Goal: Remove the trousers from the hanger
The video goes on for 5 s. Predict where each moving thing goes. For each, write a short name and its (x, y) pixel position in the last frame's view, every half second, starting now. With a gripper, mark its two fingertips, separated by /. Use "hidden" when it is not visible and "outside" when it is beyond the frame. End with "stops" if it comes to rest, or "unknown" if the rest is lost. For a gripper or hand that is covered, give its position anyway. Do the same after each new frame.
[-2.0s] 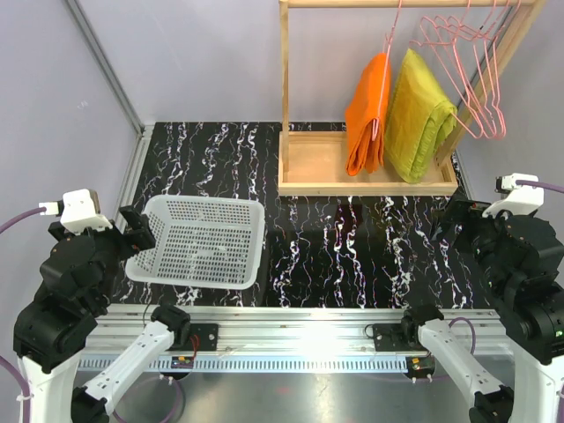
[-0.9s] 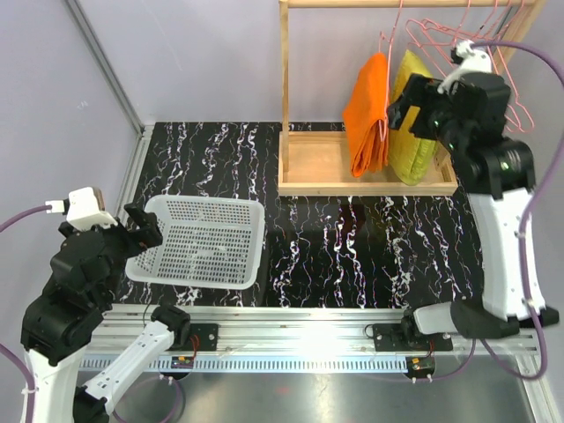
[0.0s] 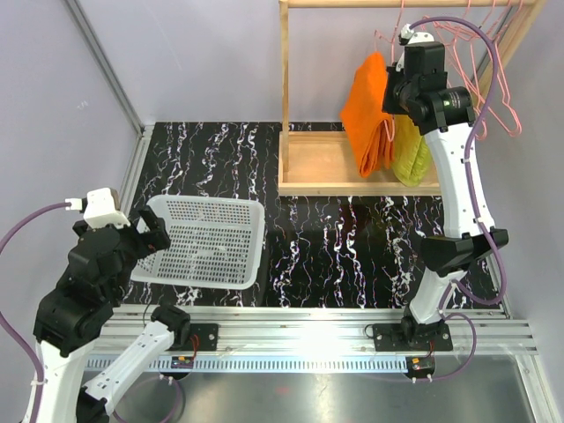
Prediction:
orange trousers: (368, 115) (367, 116) (367, 117) (371, 115) (368, 108) (373, 116) (377, 136) (375, 175) (384, 195) (375, 183) (372, 178)
pink wire hanger: (387, 75) (388, 75) (388, 71) (393, 64) (392, 60) (401, 72) (409, 96) (408, 132) (410, 155) (406, 148) (406, 145)
robot's left gripper: (123, 228)/(162, 219) (124, 228)/(163, 219) (124, 228)/(163, 219) (126, 227)/(165, 219) (126, 227)/(165, 219) (135, 225)/(174, 219) (196, 189)/(228, 192) (294, 187)/(328, 209) (356, 199)/(387, 229) (371, 197)/(402, 226) (373, 190)/(399, 210)
robot's right gripper: (388, 102)/(388, 102) (388, 101)/(388, 101) (391, 92)/(391, 92) (396, 78)/(396, 78) (397, 73)/(397, 73) (406, 87)/(406, 87) (415, 116)/(415, 116) (414, 153)/(414, 153) (412, 176)/(412, 176) (410, 169)/(410, 169) (410, 167)/(410, 167)

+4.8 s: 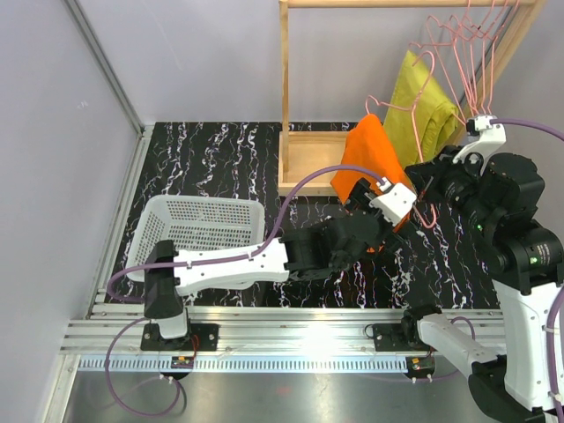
orange trousers: (372, 180) (374, 175) (370, 176) (360, 182) (353, 182) (317, 153) (258, 186) (196, 217) (174, 220) (188, 226) (196, 239)
pink wire hanger: (405, 146) (408, 143) (404, 145) (390, 147) (382, 154) (394, 169) (403, 144) (406, 124) (406, 121) (404, 121) (400, 117)
robot's left gripper: (373, 192)/(405, 218) (375, 188)/(393, 201) (380, 192)/(381, 192) (362, 174)/(363, 174) (345, 156)/(346, 157) (281, 117)/(282, 117) (237, 114)/(238, 114) (167, 167)/(169, 167) (137, 185)/(139, 184) (170, 203)/(171, 203) (191, 246)/(192, 245)
robot's right gripper: (410, 167)/(410, 167) (413, 165)/(413, 165) (410, 167)/(410, 167) (398, 172)/(398, 172) (385, 176)/(385, 176) (394, 191)/(394, 191) (405, 173)/(405, 173) (412, 155)/(412, 155) (408, 156)/(408, 156) (410, 157)/(410, 157) (405, 153)/(405, 153)

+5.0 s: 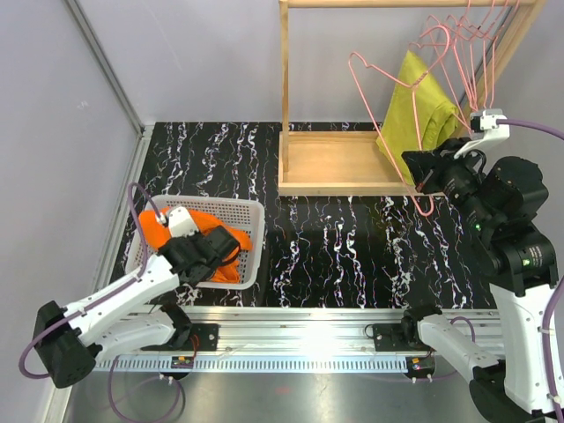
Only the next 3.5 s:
pink wire hanger: (400, 116) (395, 110) (392, 106) (398, 88) (402, 66) (394, 68) (385, 65) (389, 71)
robot's left gripper: (192, 249)/(193, 249) (214, 249)/(216, 249) (184, 233)/(217, 218) (165, 216)/(203, 212) (159, 220)/(197, 221) (146, 213)/(186, 212) (122, 216)/(164, 211) (92, 231)/(136, 224)
robot's right gripper: (405, 152)/(405, 152) (403, 148)/(403, 148) (396, 139)/(396, 139) (402, 112)/(402, 112) (404, 89)/(404, 89) (395, 90)/(395, 90) (382, 105)/(416, 104) (425, 170)/(467, 172)

